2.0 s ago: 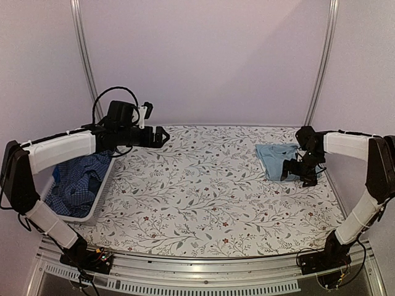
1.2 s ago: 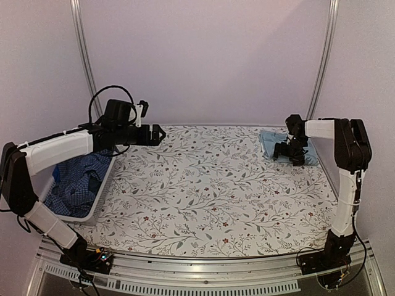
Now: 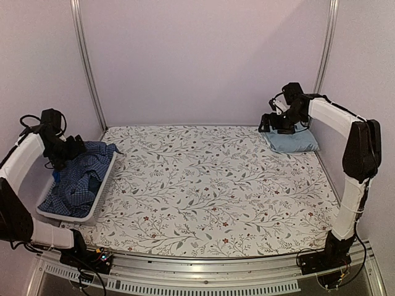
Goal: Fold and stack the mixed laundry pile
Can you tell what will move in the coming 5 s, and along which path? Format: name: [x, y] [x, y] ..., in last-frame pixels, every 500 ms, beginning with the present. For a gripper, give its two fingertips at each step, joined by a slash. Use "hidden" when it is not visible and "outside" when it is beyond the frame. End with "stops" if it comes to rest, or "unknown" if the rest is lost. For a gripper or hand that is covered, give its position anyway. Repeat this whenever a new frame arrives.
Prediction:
blue checked shirt: [80, 180] [80, 179] [81, 155] [155, 106] [190, 127] [204, 154] [215, 178] [205, 185] [199, 190] [198, 182] [201, 172]
robot's left gripper: [67, 165]/[86, 151] [81, 174]/[85, 170] [89, 98]/[89, 98] [180, 27]/[180, 27] [175, 73]/[175, 73] [266, 84]/[266, 84] [231, 125]/[245, 124] [136, 167]/[157, 176] [134, 180]/[154, 192] [152, 157]/[152, 157] [217, 111]/[217, 111]
robot's right gripper: [260, 131]/[278, 133] [257, 138]/[276, 139] [257, 137]/[276, 139] [255, 132]/[273, 136] [255, 135]/[273, 138] [260, 131]/[276, 136] [261, 127]/[276, 132] [238, 142]/[252, 143] [229, 154]/[244, 155] [230, 152]/[244, 152] [240, 142]/[255, 146]

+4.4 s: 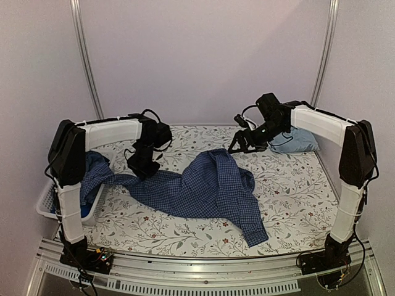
blue checked shirt: [199, 189] [198, 164] [207, 190] [202, 189] [200, 191] [200, 188] [200, 155] [201, 122] [202, 122] [203, 176] [203, 176]
robot's left gripper: [142, 179]/[143, 180] [205, 105]/[205, 105] [190, 179]/[190, 179] [157, 173]/[157, 173] [149, 173]/[149, 173] [151, 171]/[151, 171] [153, 169]/[153, 169] [141, 118]/[141, 118] [130, 90]/[137, 90] [127, 149]/[146, 150] [141, 180]/[156, 180]
robot's right gripper: [229, 152]/[244, 152] [238, 144]/[252, 146] [246, 142]/[260, 146] [231, 156]/[247, 158] [237, 168]/[252, 173] [247, 159]/[258, 167] [236, 180]/[245, 186] [259, 126]/[259, 126] [277, 102]/[278, 102] [271, 156]/[286, 162] [229, 149]/[242, 151]

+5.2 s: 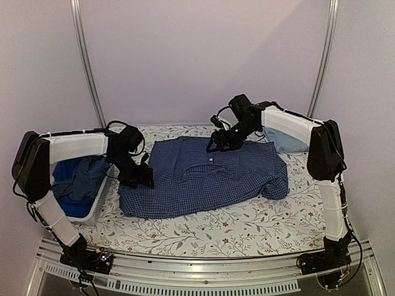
blue checked shirt: [203, 176] [205, 176] [214, 176] [222, 176] [226, 174] [223, 172] [221, 173] [221, 175] [223, 170] [233, 157] [259, 158]
robot's left gripper: [137, 188]/[153, 187] [176, 187]/[176, 187] [193, 179]/[203, 193] [160, 188]/[176, 199] [184, 195]/[185, 196] [185, 132]/[185, 132] [163, 136]/[163, 136] [164, 149]/[164, 149] [156, 139]/[156, 139] [207, 151]/[208, 163] [147, 115]/[166, 133]
robot's right gripper: [207, 152]/[220, 151] [229, 174]/[241, 175] [244, 151]/[255, 146] [225, 191]/[233, 179] [231, 194]/[240, 179] [218, 181]/[228, 162] [201, 182]/[207, 160] [190, 191]/[192, 176] [197, 189]/[197, 189] [234, 103]/[234, 103] [285, 86]/[285, 85]

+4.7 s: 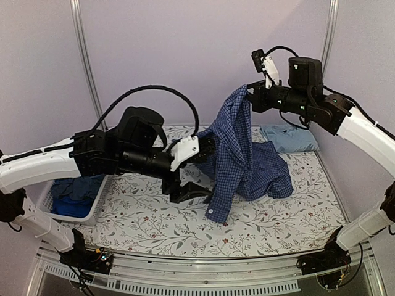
blue checked shirt: [239, 157] [268, 158] [269, 180] [270, 185] [270, 186] [261, 142] [250, 111] [241, 107] [223, 133] [219, 169] [220, 180]
robot's left gripper: [205, 161]/[210, 191] [159, 124]/[176, 142] [196, 168]/[200, 184] [219, 204]/[219, 221] [222, 213]/[222, 222] [194, 132]/[194, 132] [150, 23]/[150, 23] outside [124, 20]/[124, 20] [146, 105]/[151, 105] [142, 122]/[157, 122]
robot's right gripper: [240, 90]/[241, 90] [304, 107]/[305, 107] [328, 133]/[329, 133] [320, 137]/[321, 137] [321, 136]/[322, 136] [308, 104]/[309, 104] [310, 18]/[311, 18] outside [327, 8]/[327, 8] [260, 98]/[269, 98] [261, 120]/[279, 122]

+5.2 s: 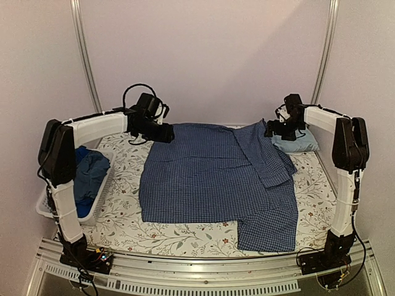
blue checked shirt: [220, 181] [218, 181] [198, 179] stops
robot's left gripper: [159, 136]/[172, 138] [160, 164]/[166, 165] [134, 161]/[142, 161] [203, 187]/[207, 200] [218, 220]/[219, 233] [222, 214]/[223, 227] [226, 210]/[228, 225] [227, 231]/[224, 246] [224, 242]/[223, 242] [222, 179]/[223, 181] [226, 236]/[220, 253]
robot's right gripper: [264, 135]/[281, 138] [254, 155]/[268, 159] [240, 142]/[253, 148] [253, 144]/[264, 151] [255, 161]/[267, 166] [257, 174]/[260, 175] [242, 83]/[246, 91] [245, 124]/[250, 135] [251, 123]/[258, 133] [257, 123]/[265, 131] [264, 143]/[272, 152]

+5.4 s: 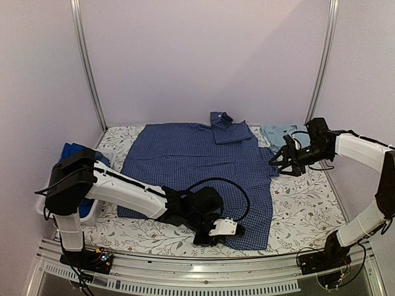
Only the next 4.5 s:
robot's left gripper: [224, 240]/[223, 241] [226, 227]/[226, 227] [226, 216]/[226, 216] [222, 209]/[223, 218] [151, 193]/[157, 192] [116, 221]/[124, 218] [118, 214]/[126, 211] [121, 212]/[132, 208] [118, 210]/[128, 208] [116, 216]/[125, 215]
robot's right gripper: [269, 164]/[277, 172] [265, 220]/[274, 227] [260, 229]/[272, 239] [257, 222]/[258, 223] [266, 214]/[266, 214] [264, 213]/[264, 213] [265, 213]/[266, 213] [266, 209]/[266, 209] stops

